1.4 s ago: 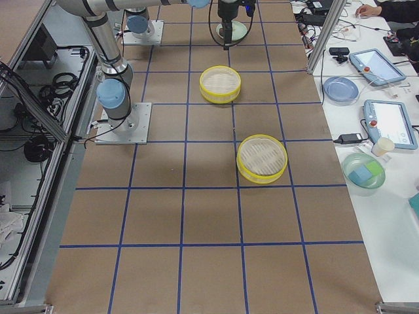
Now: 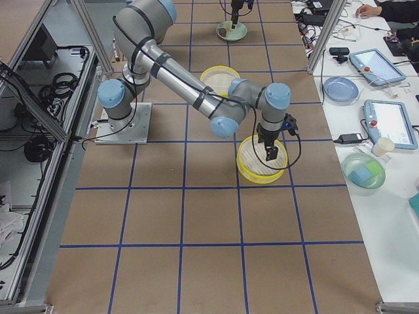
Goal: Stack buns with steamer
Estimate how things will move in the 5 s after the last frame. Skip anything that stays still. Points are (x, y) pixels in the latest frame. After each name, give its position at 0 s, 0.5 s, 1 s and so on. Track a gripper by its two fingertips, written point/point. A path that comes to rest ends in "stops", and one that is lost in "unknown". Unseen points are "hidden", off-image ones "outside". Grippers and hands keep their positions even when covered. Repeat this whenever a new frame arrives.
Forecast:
yellow steamer tier: (262, 158) (262, 158) (261, 159) (256, 158) (251, 156) (243, 142) (231, 123) (225, 114) (222, 113) (220, 110) (223, 105)
robot's left gripper: (233, 22)/(234, 29) (234, 23)/(234, 30) (232, 26)/(232, 31) (230, 28)/(230, 31) (234, 24)/(234, 25) (236, 21)/(237, 22) (233, 35)/(233, 36) (228, 56)/(228, 56) (223, 71)/(224, 72) (221, 68)/(224, 75) (221, 67)/(225, 74)
robot's right gripper: (261, 143)/(268, 160) (258, 162)/(263, 179) (256, 168)/(261, 184) (257, 176)/(258, 180) (257, 175)/(258, 177) (250, 164)/(250, 165) (236, 141)/(237, 143) (231, 136)/(231, 138) (228, 135)/(228, 136) (225, 132)/(225, 134) (227, 127)/(227, 129)

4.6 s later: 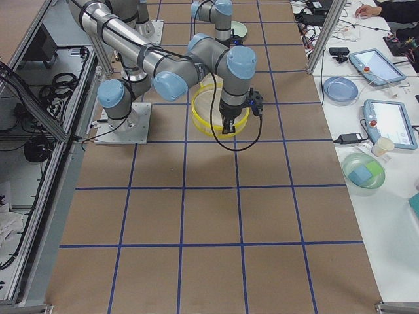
yellow steamer tier: (220, 110) (224, 104) (228, 98) (231, 87) (230, 75) (227, 72) (223, 71) (220, 71) (220, 73) stops
robot's left gripper: (221, 67)/(225, 75) (221, 67)/(225, 74) (227, 56)/(231, 64) (233, 31)/(236, 40) (233, 20)/(237, 29) (229, 18)/(232, 27) (225, 24)/(227, 31) (224, 27)/(227, 33) (224, 28)/(227, 34) (223, 30)/(226, 36) (223, 32)/(225, 36)
robot's right gripper: (225, 131)/(225, 133) (228, 125)/(228, 127) (228, 118)/(228, 120) (230, 105)/(229, 107) (227, 89)/(227, 90) (222, 86)/(222, 87) (219, 83)/(218, 84) (218, 84)/(218, 85) (220, 86)/(220, 87) stops

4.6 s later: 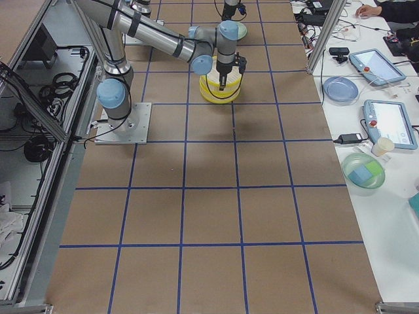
brown bun: hidden hidden hidden hidden hidden (225, 47) (223, 57) (226, 67) (236, 74) (235, 71) (234, 69)
robot's left gripper: (223, 30)/(226, 36) (224, 33)/(225, 35) (226, 31)/(227, 32) (234, 22)/(234, 23) (232, 28)/(232, 29) (227, 45)/(228, 46) (225, 54)/(227, 55) (222, 58)/(226, 61) (224, 48)/(231, 53) (233, 18)/(237, 25) outside
robot's right gripper: (221, 88)/(221, 89) (221, 89)/(221, 90) (222, 87)/(222, 91) (226, 61)/(226, 74) (228, 31)/(227, 45) (224, 31)/(224, 44) stops

